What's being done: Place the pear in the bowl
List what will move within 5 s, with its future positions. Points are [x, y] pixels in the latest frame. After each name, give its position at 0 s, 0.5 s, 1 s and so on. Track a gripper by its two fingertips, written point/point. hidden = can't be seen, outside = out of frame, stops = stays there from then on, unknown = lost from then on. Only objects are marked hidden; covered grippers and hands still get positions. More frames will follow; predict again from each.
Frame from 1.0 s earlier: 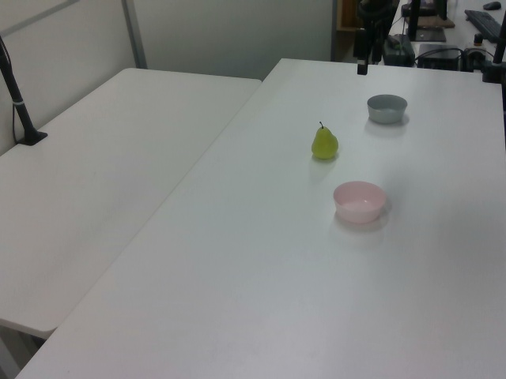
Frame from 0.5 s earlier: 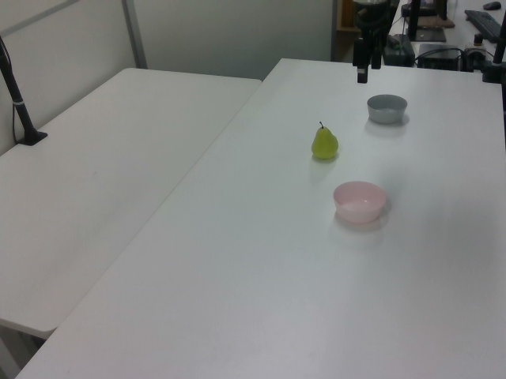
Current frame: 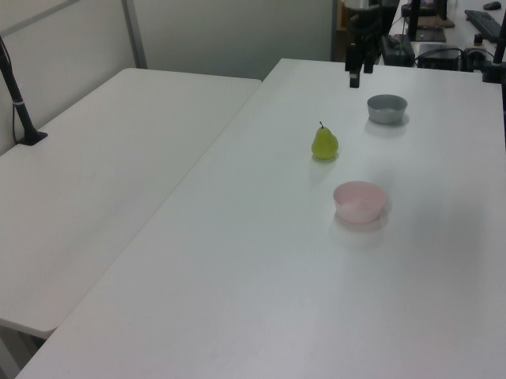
green pear: [325, 144] [325, 144] [325, 144] [324, 141] [320, 121] [328, 103] [339, 129] [355, 161] [362, 189] [369, 197] [368, 197]
gripper: [367, 75]/[354, 88] [332, 107]/[320, 122] [328, 126]/[318, 142] [329, 135]/[321, 152] [323, 122]/[316, 136] [333, 88]/[326, 102] [341, 124]/[340, 140] [355, 151]/[357, 169] [360, 179]/[363, 198] [358, 174]/[361, 197] [351, 150]/[350, 171]

